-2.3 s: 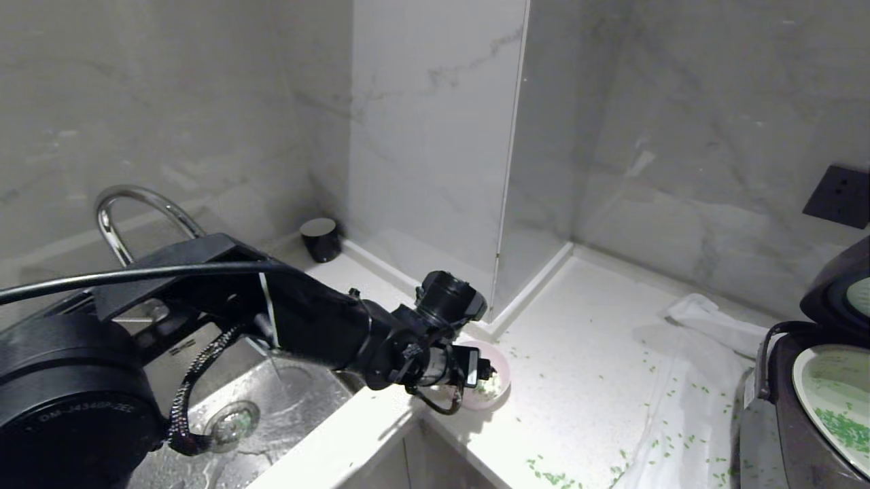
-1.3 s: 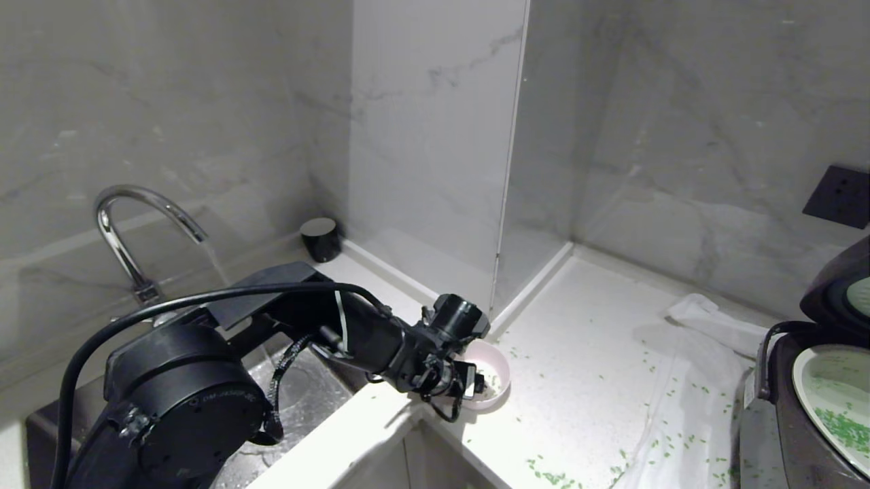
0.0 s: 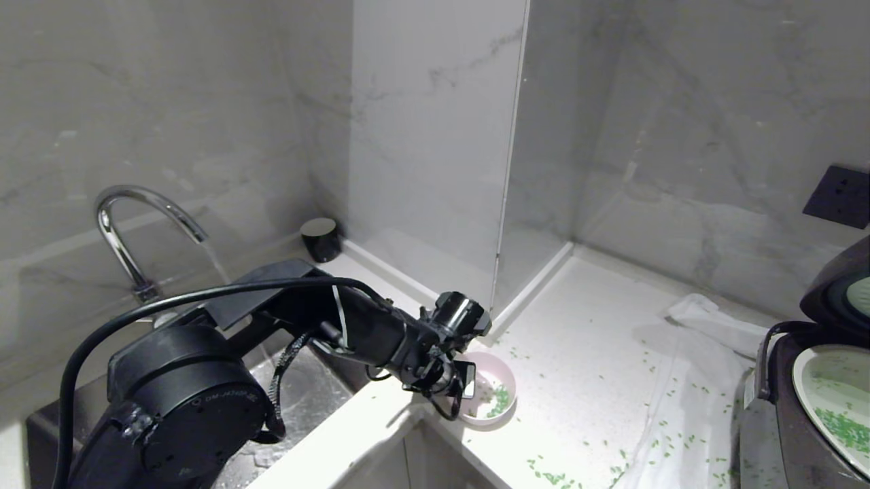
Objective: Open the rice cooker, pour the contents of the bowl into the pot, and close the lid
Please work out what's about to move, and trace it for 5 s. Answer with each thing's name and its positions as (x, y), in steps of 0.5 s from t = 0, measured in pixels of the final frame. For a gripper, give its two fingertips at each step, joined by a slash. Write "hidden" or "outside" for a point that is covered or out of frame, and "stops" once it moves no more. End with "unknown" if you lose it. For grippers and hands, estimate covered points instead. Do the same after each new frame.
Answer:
pink bowl: (481, 390) (458, 390) (431, 377) (405, 367) (385, 365) (360, 362) (319, 356) (277, 350) (262, 342) (252, 333) (250, 325)
robot's left gripper: (445, 383)/(447, 383) (423, 375)/(425, 375) (401, 374)/(403, 374) (372, 365)/(374, 364) (351, 359)/(353, 359) (331, 364)/(333, 363) (286, 360)/(288, 360) (242, 361)/(244, 360) (221, 356)/(222, 355) (218, 346)/(220, 345) (219, 336)/(220, 335)

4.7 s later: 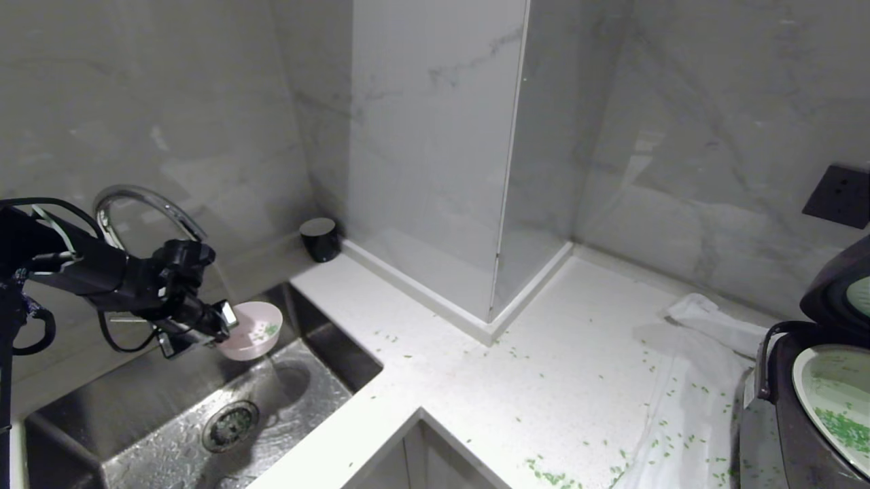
pink bowl: (249, 330) (250, 323) (249, 323) (247, 325) (246, 326) (246, 329) (253, 335) (276, 339) (328, 337) (384, 336) (429, 350)
robot's left gripper: (219, 342)/(220, 341) (219, 334)/(221, 333) (218, 333)/(220, 333) (217, 329)/(219, 328) (214, 328)/(216, 327) (216, 339)/(218, 338) (216, 339)/(218, 338) (240, 354)/(242, 353) (288, 346)/(290, 345) (360, 333)/(362, 332) (403, 350)/(404, 349)

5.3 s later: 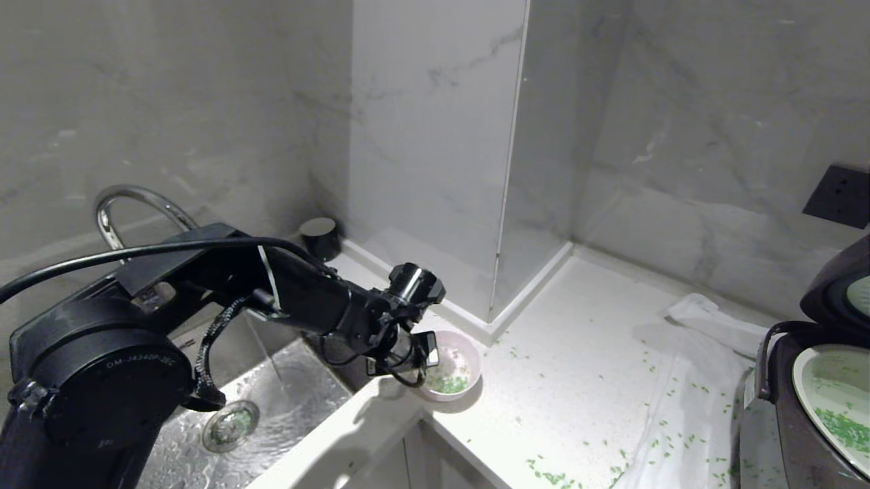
pink bowl: (446, 365) (455, 379) stops
robot's left gripper: (415, 363)/(417, 363) (421, 372)/(434, 370) (400, 365)/(440, 357) (351, 343)/(406, 327) (255, 359)/(325, 336) (168, 370)/(213, 351) (139, 359)/(141, 358) (128, 338)/(130, 337) (122, 341)/(124, 340) (120, 330)/(122, 329) (119, 327)/(121, 326)

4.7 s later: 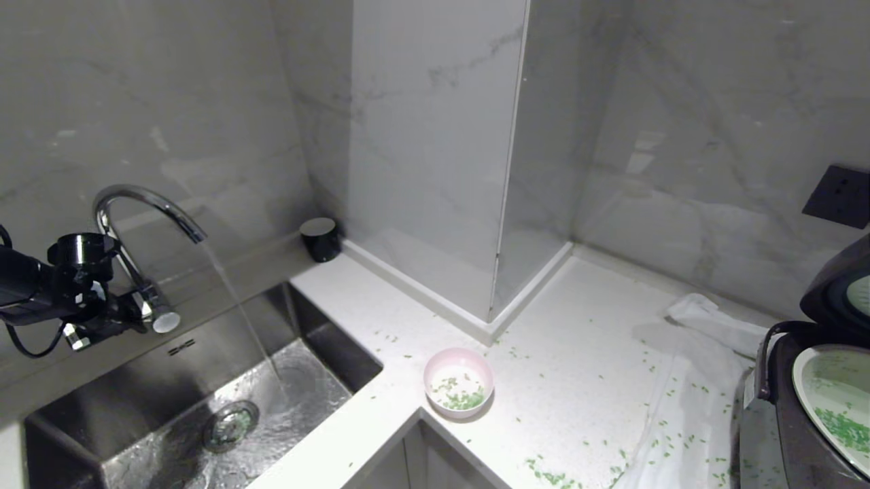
robot's left gripper: (121, 328)/(123, 327) (118, 326)/(120, 325) (115, 324)/(117, 323) (114, 338)/(117, 337) (137, 351)/(139, 350) (175, 340)/(177, 339) (168, 327)/(170, 326) (55, 353)/(58, 353) outside outside outside

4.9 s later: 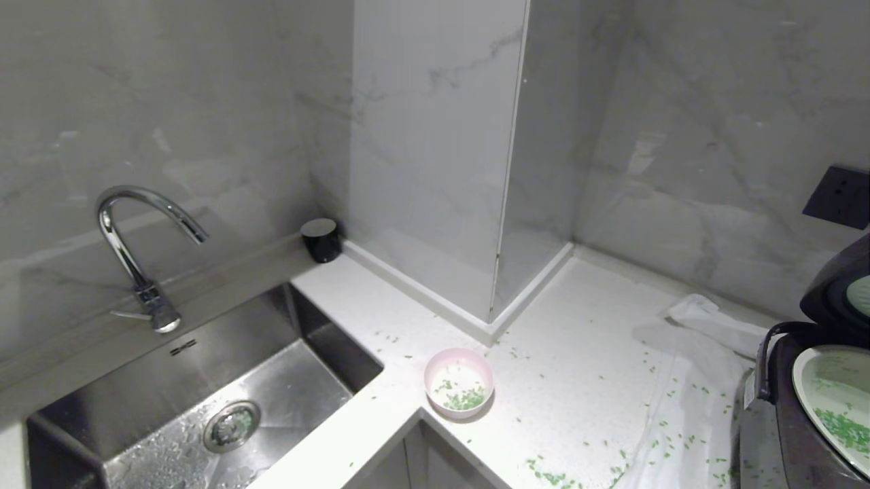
pink bowl: (458, 383) (458, 383) (458, 383) (459, 378) (456, 351) (414, 353) (283, 378) (177, 420) (88, 460) (29, 486) hidden
chrome faucet handle: (155, 318) (155, 318) (155, 318) (159, 312) (172, 293) (177, 289) hidden hidden hidden hidden hidden

